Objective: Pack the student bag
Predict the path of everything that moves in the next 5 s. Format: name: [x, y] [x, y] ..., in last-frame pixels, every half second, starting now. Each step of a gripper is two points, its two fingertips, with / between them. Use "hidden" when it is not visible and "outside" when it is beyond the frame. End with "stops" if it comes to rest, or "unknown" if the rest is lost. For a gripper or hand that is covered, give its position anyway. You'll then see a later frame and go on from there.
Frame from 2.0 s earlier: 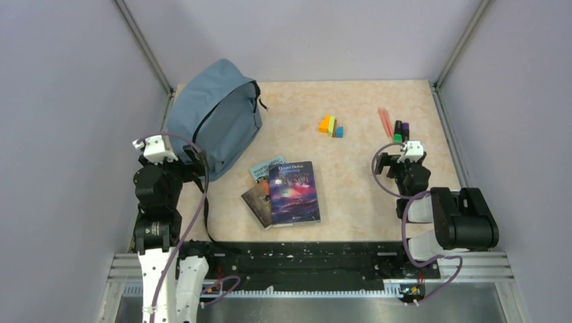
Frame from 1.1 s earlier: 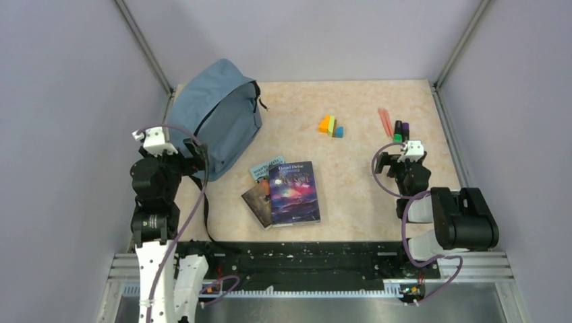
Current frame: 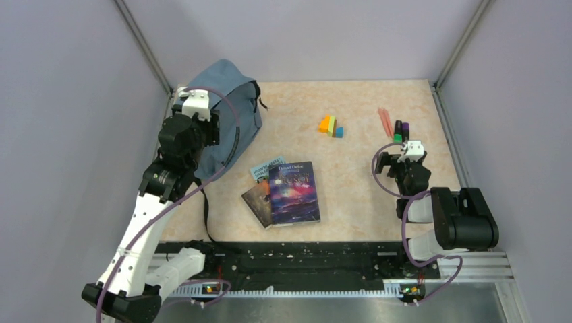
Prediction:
blue-grey backpack: [216, 119] [219, 120] [227, 124] [232, 123] stops
robot's left gripper: [194, 119]/[214, 121] [204, 120]/[204, 120] [205, 126]/[205, 126] [212, 123]/[212, 124] stops
robot's right gripper: [379, 154]/[404, 153] [379, 154]/[404, 154] [390, 125]/[415, 130] [337, 121]/[351, 118] [295, 122]/[302, 124] [280, 117]/[285, 118] [276, 122]/[280, 124] [276, 122]/[278, 123] [275, 121]/[276, 121] [277, 118]/[277, 118] [276, 104]/[276, 104]

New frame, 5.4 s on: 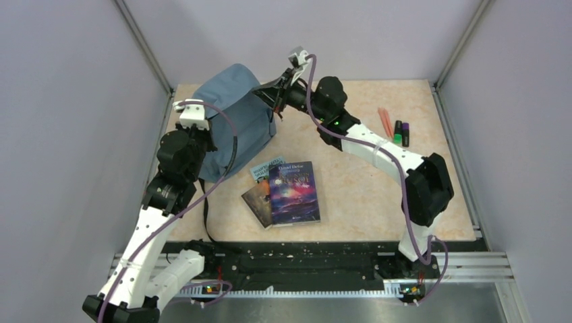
robot's right gripper: [251, 91]/[251, 90] [266, 98]/[268, 96] [285, 107]/[296, 102] [279, 113]/[286, 108] [275, 120]/[280, 114] [269, 123]/[274, 118] [271, 123]/[276, 118] [274, 124]/[279, 119] [279, 122]/[284, 117] [279, 125]/[284, 119] [275, 121]/[278, 117]

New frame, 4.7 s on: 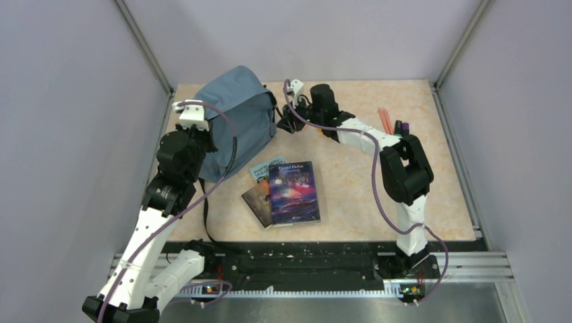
robot's left gripper: [211, 123]/[211, 123] [211, 123]/[211, 123] [211, 123]/[211, 123] [211, 123]/[211, 123] [211, 123]/[211, 123] [203, 124]/[216, 125] [181, 118]/[211, 120] [165, 116]/[192, 109] [176, 114]/[194, 111] [193, 113]/[193, 113] [192, 114]/[192, 114]
robot's right gripper: [276, 126]/[281, 120] [275, 115]/[275, 115] [275, 110]/[275, 109] [267, 91]/[267, 91] [238, 108]/[239, 107] [236, 117]/[236, 116] [239, 116]/[239, 115] [240, 119]/[241, 119] [238, 122]/[238, 122] [230, 124]/[230, 124] [211, 136]/[211, 135]

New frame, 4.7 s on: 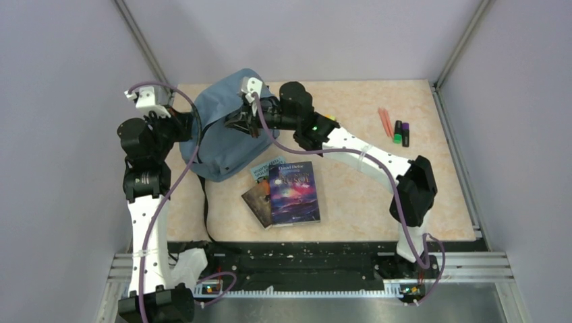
blue-grey backpack: [229, 125] [229, 128] [229, 128] [231, 129] [236, 131] [238, 133] [237, 129] [242, 116] [254, 105] [261, 105] [263, 107]
robot's left gripper: [193, 113]/[193, 113] [191, 115]/[191, 115] [184, 117]/[201, 117] [188, 123]/[211, 129] [189, 123]/[210, 128] [192, 123]/[213, 128] [194, 123]/[215, 129] [195, 107]/[217, 113] [225, 116]/[241, 120] [234, 100]/[248, 100] [235, 96]/[247, 96]
robot's right gripper: [222, 125]/[222, 125] [205, 144]/[205, 144] [213, 148]/[213, 147] [220, 152]/[224, 135] [262, 150]/[275, 124] [279, 128]/[296, 106] [267, 120]/[275, 105] [269, 88]/[269, 87] [288, 86]/[289, 86] [291, 91]/[291, 90] [289, 96]/[289, 96]

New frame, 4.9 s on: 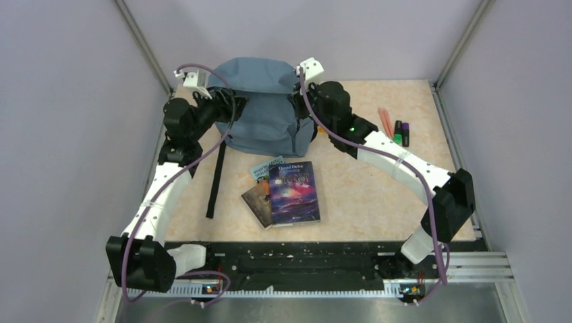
robot's left gripper: [235, 96]/[248, 97] [238, 96]/[238, 96] [225, 95]/[225, 95] [203, 98]/[203, 98] [196, 107]/[196, 107] [202, 108]/[202, 108] [203, 108]/[203, 108] [202, 105]/[202, 105] [198, 110]/[198, 110] [201, 116]/[201, 116] [209, 124]/[209, 124]
robot's right gripper: [289, 96]/[290, 95] [288, 96]/[289, 96] [290, 97]/[290, 96] [290, 97]/[291, 97] [287, 101]/[292, 97] [277, 119]/[295, 89] [250, 119]/[262, 87] [255, 89]/[258, 82] [260, 80]/[261, 79] stops

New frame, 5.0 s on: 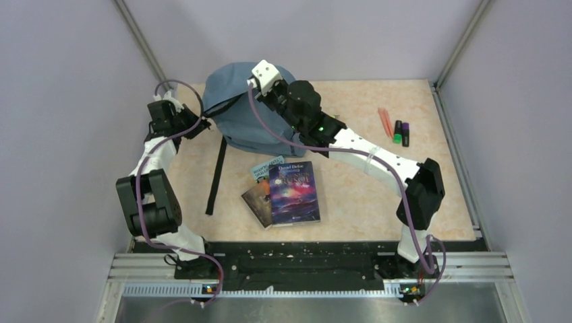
robot's left gripper: [209, 124]/[209, 124] [190, 113]/[201, 110] [213, 112]/[234, 123] [214, 107]/[238, 120] [226, 110]/[238, 116] [229, 116]/[229, 116] [229, 119]/[229, 119] [227, 137]/[227, 137] [209, 106]/[238, 121] [216, 92]/[243, 107] [228, 94]/[228, 94]
robot's right gripper: [261, 80]/[262, 80] [268, 78]/[268, 78] [270, 83]/[271, 82] [266, 91]/[267, 90] [265, 94]/[266, 93] [267, 99]/[272, 92] [274, 98]/[281, 89] [283, 97]/[289, 90] [289, 95]/[290, 94] [286, 94]/[287, 93] [283, 93]/[283, 92]

